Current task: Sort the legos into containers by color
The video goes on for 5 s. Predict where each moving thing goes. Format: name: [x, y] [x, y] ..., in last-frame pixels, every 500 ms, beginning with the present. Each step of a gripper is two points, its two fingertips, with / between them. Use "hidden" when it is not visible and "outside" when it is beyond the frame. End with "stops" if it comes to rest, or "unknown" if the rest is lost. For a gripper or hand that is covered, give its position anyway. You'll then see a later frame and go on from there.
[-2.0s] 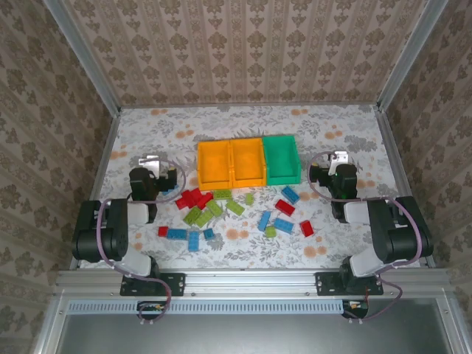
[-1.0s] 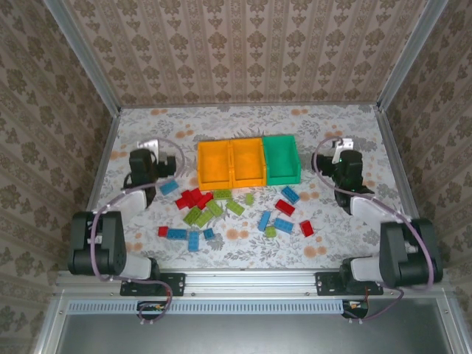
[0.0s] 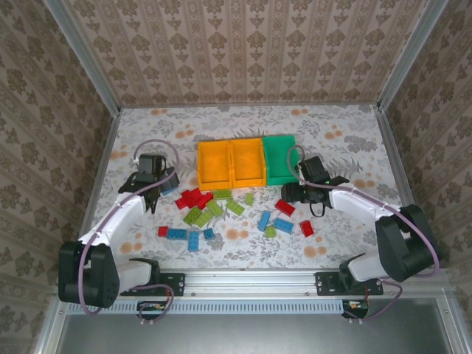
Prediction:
blue lego brick: hidden hidden [291, 195] [285, 184] [254, 162] [248, 162] [247, 163] [249, 167] [251, 170] stops
robot's left gripper: [143, 184]/[169, 176] [144, 187]/[169, 178] [143, 189]/[168, 180] [144, 189]/[169, 180] [156, 189]/[181, 183] [162, 189]/[188, 184] [165, 188]/[191, 185] [172, 189]/[198, 188] stops
robot's right gripper: [286, 194]/[304, 194] [281, 190]/[298, 188] [285, 193]/[296, 191] [285, 179]/[292, 179] [246, 153]/[252, 155] [243, 156]/[250, 158] [243, 157]/[251, 159] [243, 158]/[254, 160] [244, 165]/[260, 165] [276, 202]/[291, 191] [282, 212]/[293, 203]

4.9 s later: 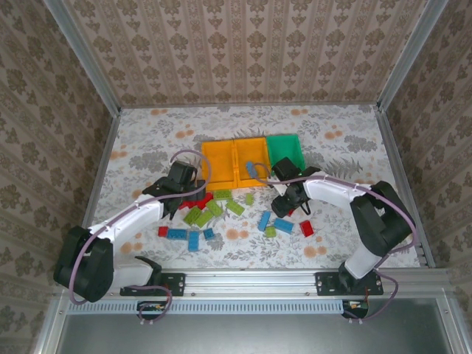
red lego brick: [285, 209] hidden hidden hidden [289, 163] [289, 163] [289, 163] [289, 163] hidden [290, 163] [290, 163]
robot's left gripper: [172, 186]/[198, 186] [172, 185]/[198, 185] [174, 186]/[200, 186] [175, 186]/[202, 187] [178, 186]/[204, 188] [180, 186]/[206, 188] [180, 186]/[206, 188] [180, 186]/[206, 188] [181, 186]/[207, 188] [176, 191]/[202, 192] [191, 197]/[210, 200]
robot's right gripper: [280, 210]/[293, 200] [283, 205]/[289, 201] [286, 157]/[292, 157] [280, 158]/[300, 160] [298, 208]/[320, 208] [300, 226]/[322, 226] [299, 231]/[318, 230] [301, 218]/[308, 218] [282, 166]/[289, 167] [279, 156]/[296, 157] [281, 162]/[300, 164]

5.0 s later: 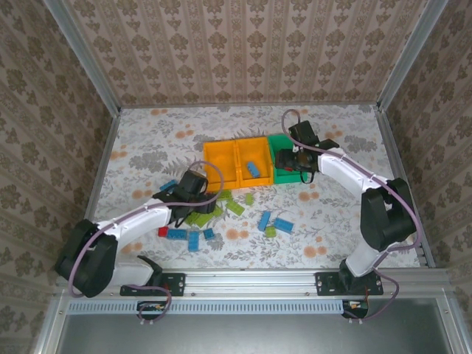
red lego brick: hidden [206, 198] hidden hidden [207, 190] [210, 181] [261, 161] [287, 156] [291, 157] stops
robot's left gripper: [191, 197]/[210, 200] [194, 200]/[211, 203] [199, 199]/[210, 201] [201, 199]/[208, 200] [203, 200]/[207, 200] [204, 189]/[207, 189] [253, 162]/[256, 163] [281, 154]/[285, 155] [264, 157]/[281, 160] [231, 164]/[253, 167] [220, 174]/[243, 175]
robot's right gripper: [281, 162]/[301, 164] [282, 165]/[301, 167] [282, 166]/[302, 169] [282, 167]/[302, 169] [282, 164]/[302, 166] [289, 165]/[309, 168] [303, 167]/[324, 173] [309, 177]/[329, 185] [296, 186]/[315, 190] [279, 222]/[298, 218] [281, 233]/[301, 225]

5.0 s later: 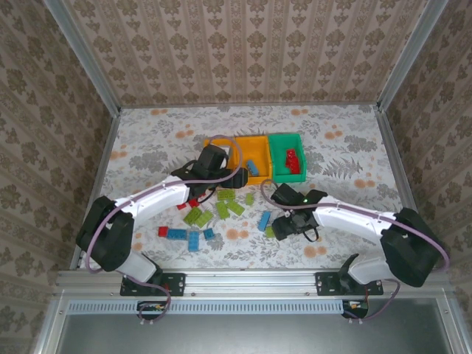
blue lego brick: hidden [283, 226] [283, 226] hidden hidden [257, 164] stops
blue lego brick: [264, 221] [262, 220] [262, 220] [262, 220] [262, 220] [262, 220] hidden hidden hidden [247, 148] [251, 153]
robot's left gripper: [220, 173]/[243, 175] [217, 175]/[240, 177] [216, 176]/[239, 178] [232, 186]/[253, 194] [241, 199]/[259, 211] [256, 203]/[270, 214] [260, 213]/[269, 221] [257, 202]/[261, 205] [246, 148]/[250, 149] [244, 141]/[249, 141] [242, 141]/[254, 141]
robot's right gripper: [281, 233]/[301, 225] [276, 227]/[290, 220] [283, 228]/[288, 225] [269, 179]/[275, 178] [254, 157]/[267, 157] [262, 156]/[281, 158] [296, 160]/[315, 166] [301, 180]/[319, 185] [280, 218]/[298, 220] [262, 231]/[282, 229] [264, 230]/[273, 228]

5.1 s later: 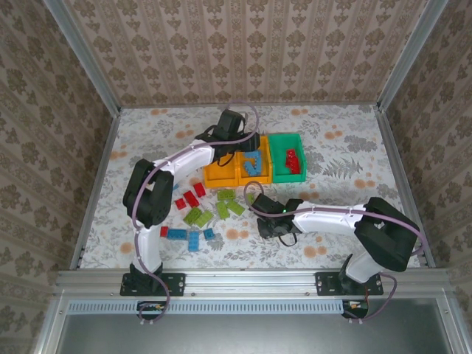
small green lego brick: [249, 198] [249, 198] [249, 198] [249, 198] [249, 198] hidden hidden hidden hidden [217, 176] [217, 176]
robot's left gripper: [242, 141]/[256, 141] [214, 146]/[238, 145] [188, 182]/[214, 180] [197, 192]/[223, 192] [179, 194]/[205, 190] [162, 200]/[188, 192] [153, 202]/[177, 191] [146, 209]/[169, 195] [153, 195]/[174, 183] [158, 193]/[177, 182] [162, 188]/[175, 182]
robot's right gripper: [265, 230]/[271, 228] [246, 202]/[252, 201] [221, 163]/[227, 163] [214, 157]/[231, 160] [241, 182]/[257, 182] [247, 201]/[259, 200] [249, 198]/[253, 197] [221, 162]/[225, 162] [215, 158]/[230, 158] [226, 155]/[246, 154] [269, 162]/[290, 164]

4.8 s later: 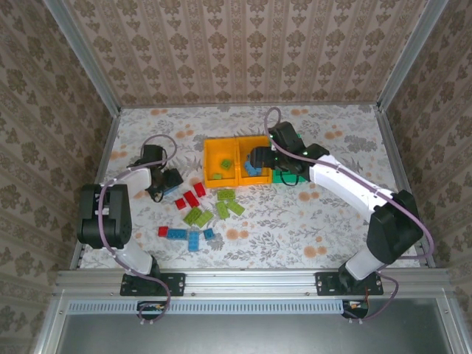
blue lego brick: [169, 187] hidden hidden hidden [245, 155] [244, 157] [244, 157] [244, 157] [244, 157] hidden [244, 157]
green lego brick: [235, 207] [235, 207] [235, 207] [235, 207] [235, 207] [234, 206] [233, 204] [234, 194] [231, 173] [226, 167] [228, 169]
robot's left gripper: [160, 191]/[177, 182] [169, 180]/[182, 175] [216, 131]/[231, 130] [241, 145]/[258, 146] [222, 144]/[247, 145] [166, 171]/[191, 163] [159, 178]/[183, 169] [159, 181]/[183, 172] [173, 188]/[199, 184] [195, 200]/[220, 200] [210, 207]/[232, 208]
robot's right gripper: [254, 158]/[275, 159] [282, 161]/[303, 164] [286, 179]/[306, 182] [288, 188]/[308, 192] [262, 204]/[281, 201] [235, 216]/[250, 205] [237, 212]/[246, 204] [243, 213]/[248, 209] [227, 171]/[233, 169] [222, 160]/[236, 161] [238, 153]/[256, 155]

